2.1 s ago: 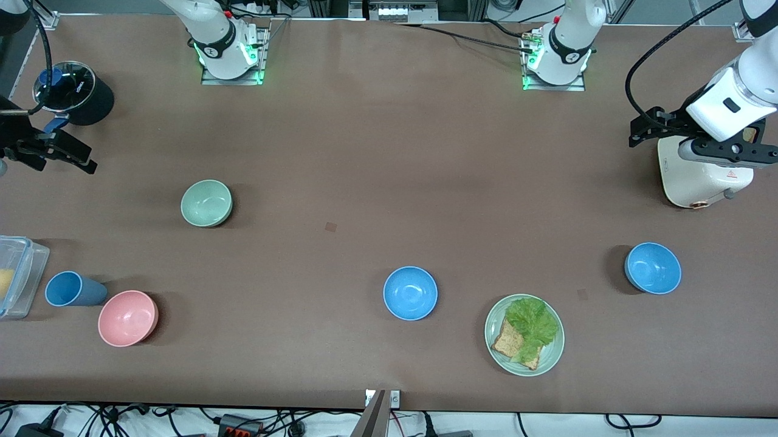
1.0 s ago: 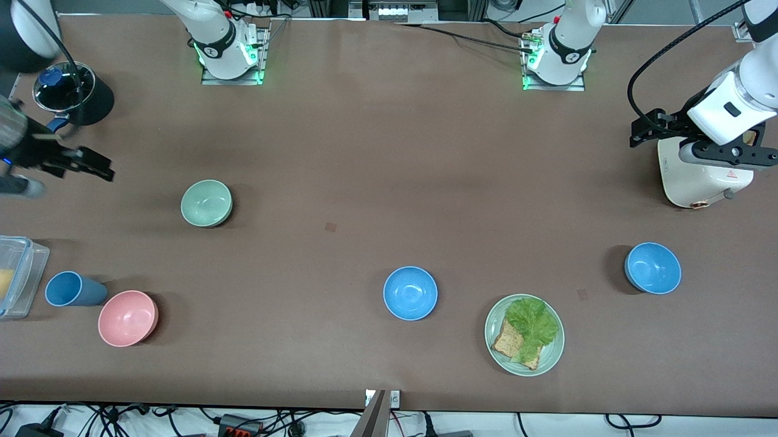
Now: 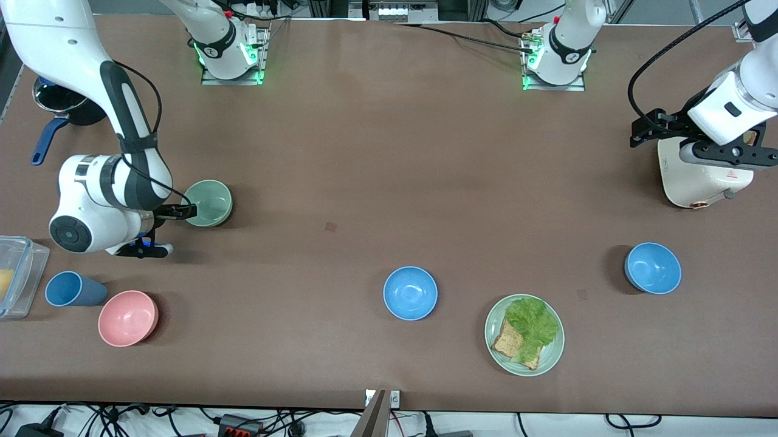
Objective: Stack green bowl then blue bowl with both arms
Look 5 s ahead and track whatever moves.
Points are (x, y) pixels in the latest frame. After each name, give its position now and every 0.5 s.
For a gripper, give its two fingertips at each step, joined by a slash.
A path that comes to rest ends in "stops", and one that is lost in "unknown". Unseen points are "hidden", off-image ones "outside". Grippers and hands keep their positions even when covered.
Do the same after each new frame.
green bowl: (207, 203) (207, 203) (213, 204) (245, 206) (314, 205) (373, 200) (384, 196) (391, 193) stops
robot's left gripper: (633, 143)/(678, 149) (632, 143)/(678, 149) (632, 145)/(677, 150) (634, 145)/(679, 150) (635, 145)/(680, 150) (635, 151)/(679, 155) (652, 197)/(691, 199) (652, 236)/(686, 245) (660, 255)/(690, 266) (671, 264)/(692, 272) (669, 264)/(684, 271)
robot's right gripper: (159, 206)/(192, 207) (174, 202)/(191, 203) (188, 200)/(189, 200) (213, 208)/(215, 208) (291, 203)/(292, 203) (356, 194)/(358, 194) (368, 188)/(369, 188) (360, 192)/(380, 195) (279, 207)/(318, 213) (218, 212)/(258, 221) (117, 214)/(160, 222)

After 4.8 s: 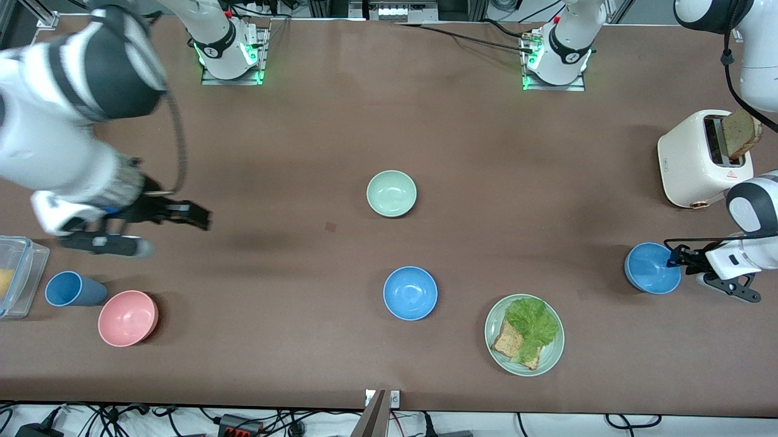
blue bowl: (653, 268) (654, 266) (648, 254) (594, 239) (538, 223) (479, 211) (418, 201) (394, 191) stops
robot's left gripper: (669, 264)/(687, 271) (673, 267)/(679, 270) (670, 265)/(672, 265) (657, 253)/(658, 254) (573, 230)/(575, 230) (461, 208)/(462, 208) (418, 192)/(420, 192) (412, 180)/(414, 180) (414, 178)/(415, 177) (411, 181)/(419, 178) (445, 197)/(454, 194)
robot's right gripper: (162, 220)/(204, 225) (66, 201)/(112, 206) (28, 197)/(77, 200) (44, 180)/(90, 182) (54, 167)/(101, 169) (52, 164)/(99, 166) (53, 158)/(100, 159) stops

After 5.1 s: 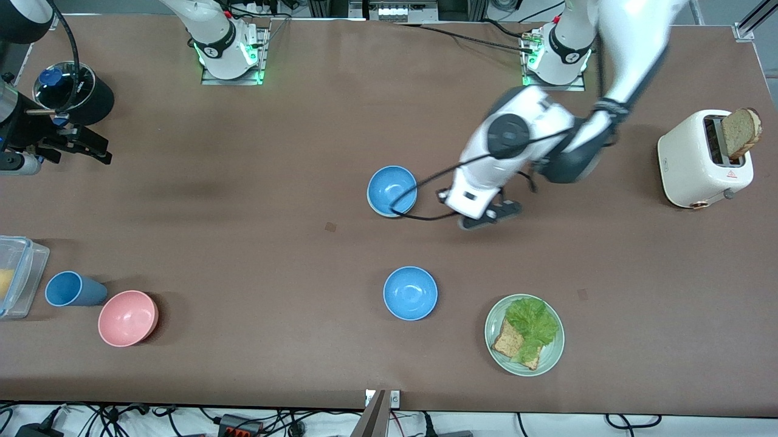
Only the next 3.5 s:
robot's left gripper: (454, 200)/(463, 197) (521, 216)/(536, 218) (588, 230)/(610, 243) (599, 225)/(633, 244) (645, 198)/(691, 213) (642, 172)/(689, 177) (629, 164)/(676, 169) (631, 164)/(677, 167)

